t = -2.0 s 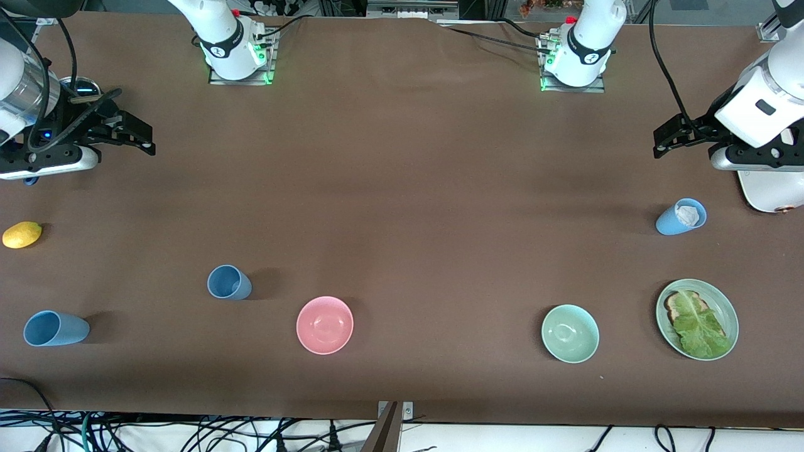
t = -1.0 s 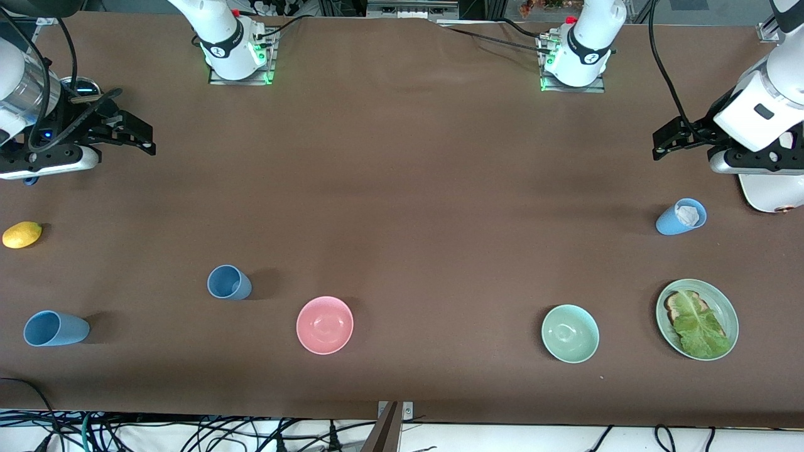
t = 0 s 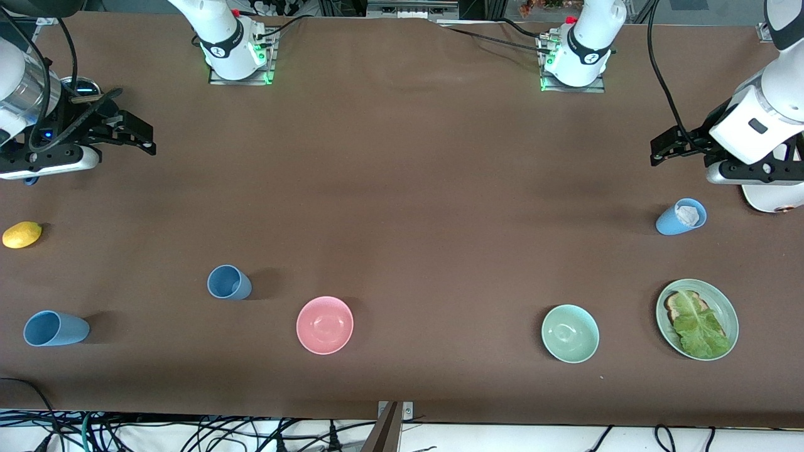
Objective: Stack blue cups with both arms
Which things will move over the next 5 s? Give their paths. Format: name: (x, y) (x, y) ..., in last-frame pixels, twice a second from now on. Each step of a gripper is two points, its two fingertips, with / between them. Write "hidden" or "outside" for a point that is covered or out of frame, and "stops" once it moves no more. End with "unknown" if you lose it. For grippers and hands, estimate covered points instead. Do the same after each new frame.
blue cup with white contents: (681, 217) (681, 217) (681, 217) (681, 217) (681, 217) (681, 217) (681, 217) (681, 217) (679, 218) (667, 222) (655, 225)
robot's left gripper: (654, 160)/(703, 162) (653, 162)/(703, 163) (653, 161)/(703, 162) (660, 162)/(709, 163) (727, 173)/(774, 177) (724, 214)/(762, 218) (698, 214)/(730, 217) (689, 214)/(718, 216) (688, 213)/(695, 214) (694, 214)/(696, 214) (677, 228)/(679, 228)
robot's right gripper: (102, 158)/(151, 152) (102, 158)/(151, 152) (102, 158)/(151, 152) (102, 158)/(151, 152) (113, 171)/(161, 164) (167, 236)/(208, 227) (183, 281)/(222, 273) (177, 291)/(215, 283) (179, 294)/(214, 287) (186, 293)/(215, 287) (197, 291)/(212, 289)

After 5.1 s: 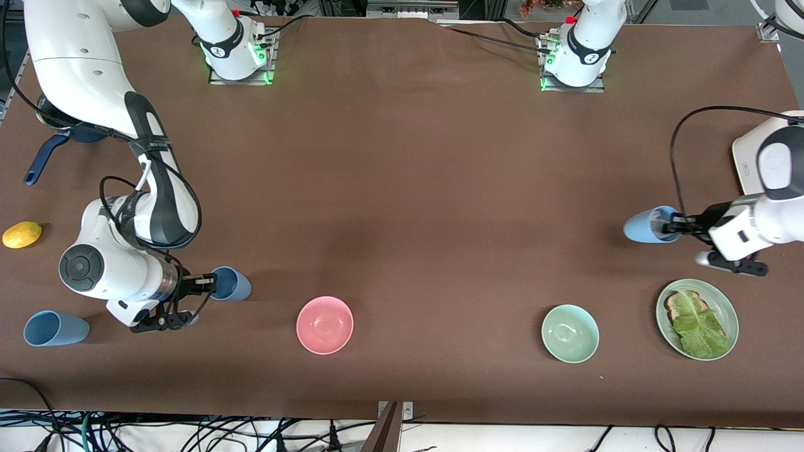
blue cup with white contents: (653, 226) (553, 216) (458, 212) (444, 217) (436, 221) stops
empty blue cup: (229, 284) (231, 285) (234, 283) (235, 285) (237, 287) (249, 279) (285, 260) (347, 224) (412, 193) (436, 197) (437, 203)
robot's left gripper: (663, 229)/(666, 229) (566, 216)/(569, 216) (469, 210)/(472, 209) (444, 218)/(446, 217) (439, 221)/(453, 219) (446, 211)/(483, 203) (531, 216)/(576, 218) (630, 188)/(680, 197) (668, 177)/(719, 189) (664, 170)/(715, 179) (656, 161)/(707, 169)
robot's right gripper: (198, 291)/(211, 289) (210, 289)/(213, 288) (213, 286)/(215, 286) (214, 292)/(216, 292) (215, 292)/(217, 291) (226, 286)/(228, 285) (264, 262)/(266, 261) (330, 224)/(332, 224) (399, 186)/(401, 186) (418, 191)/(420, 191) (420, 196)/(422, 197)

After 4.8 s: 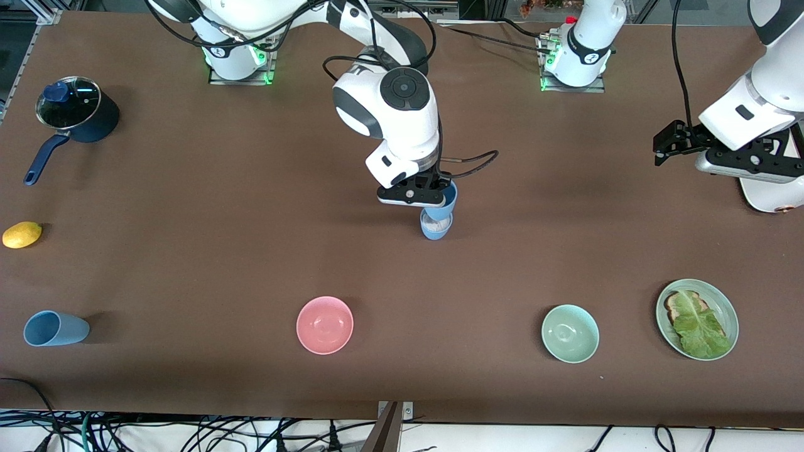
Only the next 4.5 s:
robot's right gripper: (421, 195)/(422, 196) (418, 201)/(419, 202) (419, 205)/(421, 206) (413, 208)/(426, 210) (379, 207)/(419, 212) (292, 216)/(337, 214) (158, 185)/(206, 179) (103, 176)/(152, 172) stops

